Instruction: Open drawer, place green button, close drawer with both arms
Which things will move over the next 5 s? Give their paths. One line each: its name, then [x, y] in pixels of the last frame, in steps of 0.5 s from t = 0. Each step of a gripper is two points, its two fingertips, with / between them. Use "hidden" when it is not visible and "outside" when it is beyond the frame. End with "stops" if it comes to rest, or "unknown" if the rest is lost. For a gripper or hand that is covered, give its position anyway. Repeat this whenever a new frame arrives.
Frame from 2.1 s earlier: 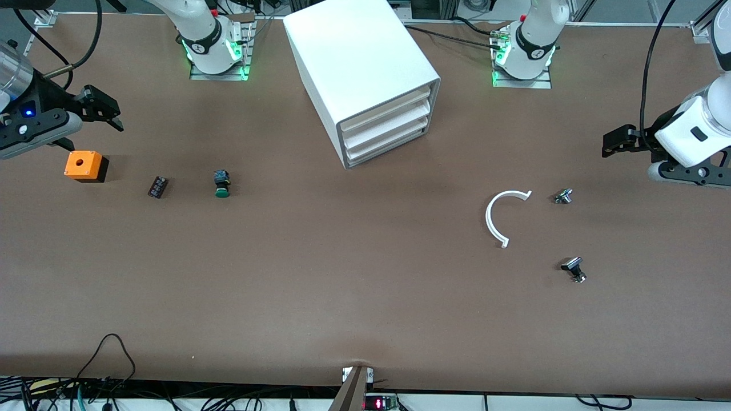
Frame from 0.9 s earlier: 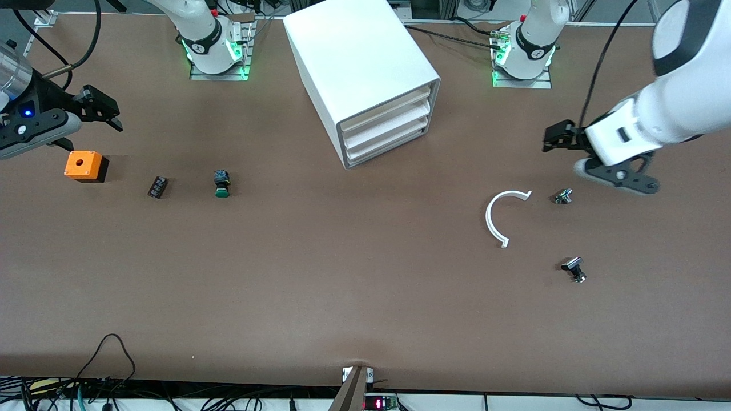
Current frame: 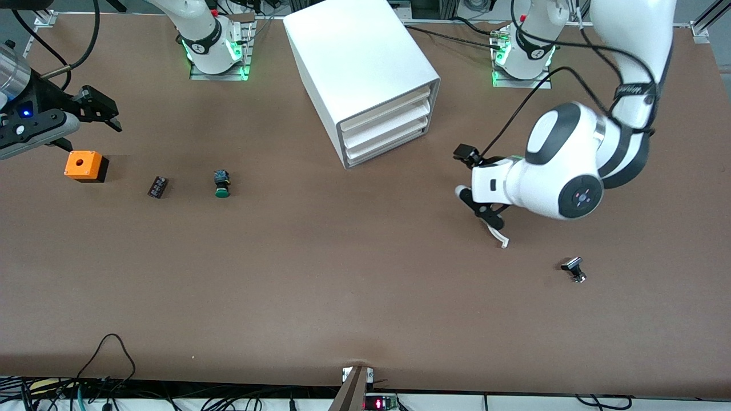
robot's left gripper: [457, 156]/[482, 178] [429, 156]/[444, 181] [407, 154]/[416, 178] [395, 152]/[401, 175] [392, 147]/[397, 168] [388, 138]/[392, 159] [385, 131]/[389, 152] [383, 126]/[387, 146] [381, 128]/[384, 139] [380, 129]/[382, 139] [381, 136]/[382, 140]
robot's right gripper: [72, 146]/[117, 129] [72, 146]/[117, 129] [71, 147]/[117, 130] [72, 147]/[117, 130] [72, 147]/[117, 130] [72, 147]/[117, 130] [72, 147]/[117, 130] [78, 153]/[122, 136] [94, 166]/[135, 149] [126, 178]/[162, 160] [158, 186]/[190, 172]

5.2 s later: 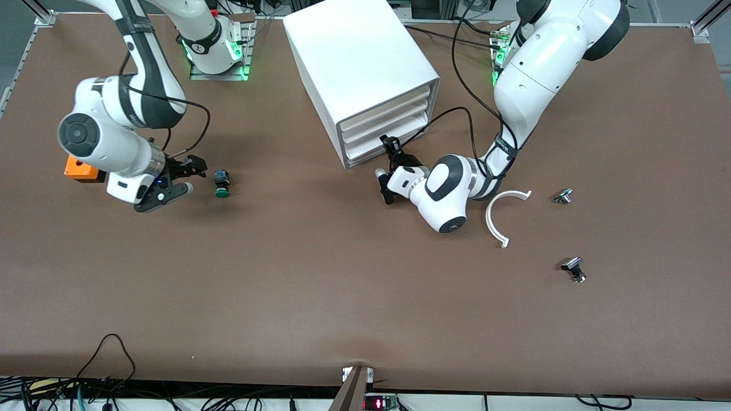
green push button: [222, 184] [222, 184] [222, 184] [221, 184] [220, 186] [228, 189] [243, 189] [311, 176] [381, 159] [397, 155] [395, 156]
white drawer: [372, 118] [375, 121] [384, 134] [392, 145] [394, 150] stops
robot's left gripper: [382, 137]/[382, 140] [385, 144]/[386, 148] [397, 162]/[398, 166] [402, 172]/[404, 175] [404, 178]/[405, 181] [405, 182]/[408, 190] [412, 183]/[423, 205] [480, 173]/[503, 200] [540, 183]/[575, 195] [534, 203]/[571, 200] [503, 217]/[538, 207]
robot's right gripper: [170, 188]/[201, 175] [193, 185]/[222, 176] [203, 188]/[230, 180] [214, 187]/[231, 182] [215, 187]/[227, 184] [209, 188]/[223, 185] [251, 181]/[265, 181] [322, 167]/[336, 169] [387, 153]/[401, 156] stops

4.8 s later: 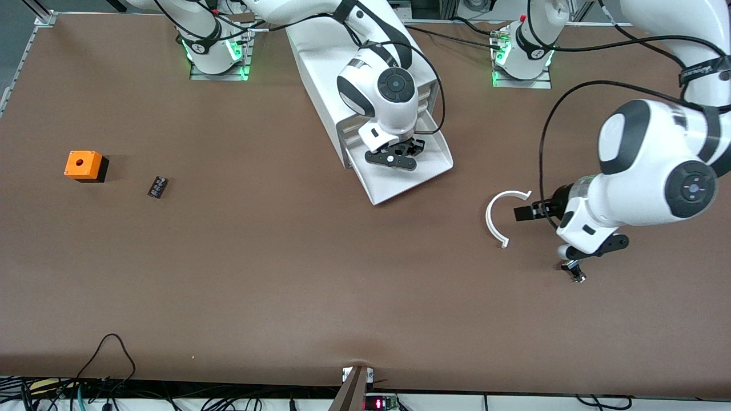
green push button: [395, 156] [395, 156] [395, 156] [395, 156] [395, 156] [392, 151] [383, 138] hidden hidden hidden hidden
white drawer: [396, 153] [396, 153] [396, 153] [396, 153] [396, 153] [393, 147] [384, 134] [376, 122] stops
robot's left gripper: [515, 213]/[551, 205] [478, 218]/[510, 207] [454, 214]/[484, 202] [426, 211]/[454, 198] [407, 207]/[433, 194] [395, 193]/[421, 180] [385, 182]/[411, 169] [379, 165]/[405, 153] stops
robot's right gripper: [391, 155]/[403, 157] [383, 155]/[406, 159] [353, 169]/[387, 176] [274, 189]/[313, 195] [174, 183]/[216, 181] [118, 163]/[159, 154] [84, 150]/[124, 136] [87, 146]/[129, 131] [78, 145]/[122, 130] [78, 134]/[122, 123] [81, 135]/[125, 124]

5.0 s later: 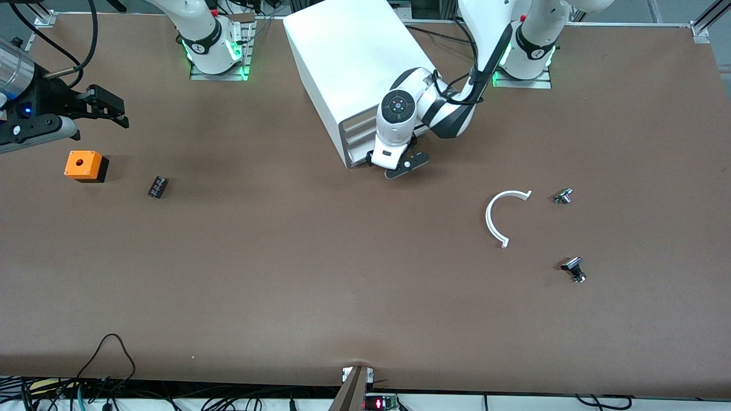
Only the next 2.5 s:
robot's left gripper: [376, 162]/[402, 150] [372, 158]/[397, 146] [394, 189]/[419, 174] [463, 227]/[488, 207] [556, 216]/[590, 202] [599, 189]/[639, 183]

